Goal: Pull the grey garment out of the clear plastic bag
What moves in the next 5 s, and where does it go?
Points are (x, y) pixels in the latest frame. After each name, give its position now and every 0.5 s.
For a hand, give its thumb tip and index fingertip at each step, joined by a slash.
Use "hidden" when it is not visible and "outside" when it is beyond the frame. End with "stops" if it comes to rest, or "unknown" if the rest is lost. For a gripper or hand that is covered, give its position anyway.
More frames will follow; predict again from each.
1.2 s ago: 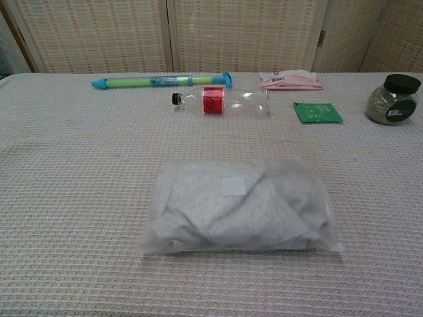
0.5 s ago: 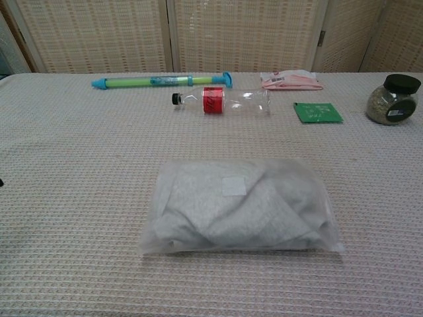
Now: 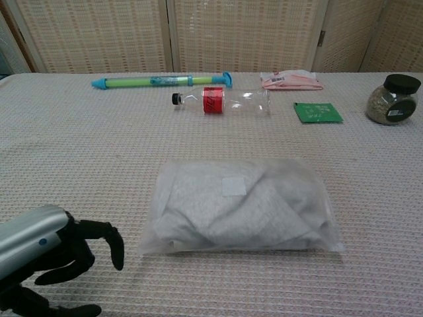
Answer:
left robot hand: (100, 309)/(120, 269) (151, 263)/(168, 221) (160, 255)/(177, 214) (154, 239)/(169, 202) (142, 235)/(155, 199) (141, 232)/(152, 203) (151, 225)/(156, 211) (151, 223)/(151, 219) (148, 223)/(148, 220) (149, 223)/(149, 220) (147, 218)/(147, 214)
right robot hand: outside outside outside outside outside outside outside outside outside (370, 224)/(364, 205) (328, 222)/(325, 205)

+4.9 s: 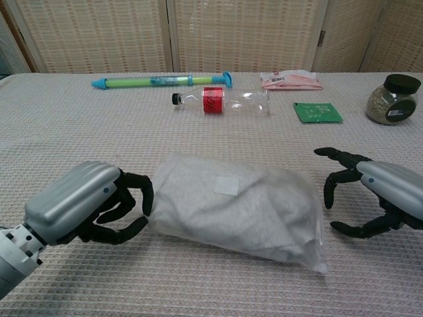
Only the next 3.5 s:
clear plastic bag: (235, 209) (234, 207) (233, 205) (232, 203) (220, 198) (180, 177) (149, 162) (143, 165)
grey garment: (235, 209) (234, 207) (232, 205) (232, 204) (244, 201) (287, 189) (325, 181) (334, 184)
left robot hand: (147, 219)/(147, 215) (147, 215)/(147, 212) (148, 213)/(148, 210) (147, 211)/(148, 207) (131, 197)/(131, 194) (93, 172)/(93, 168) (63, 161)/(66, 142) (57, 177)/(64, 119)
right robot hand: (330, 224)/(329, 208) (319, 218)/(312, 196) (305, 216)/(297, 195) (301, 211)/(297, 198) (330, 191)/(328, 182) outside outside outside

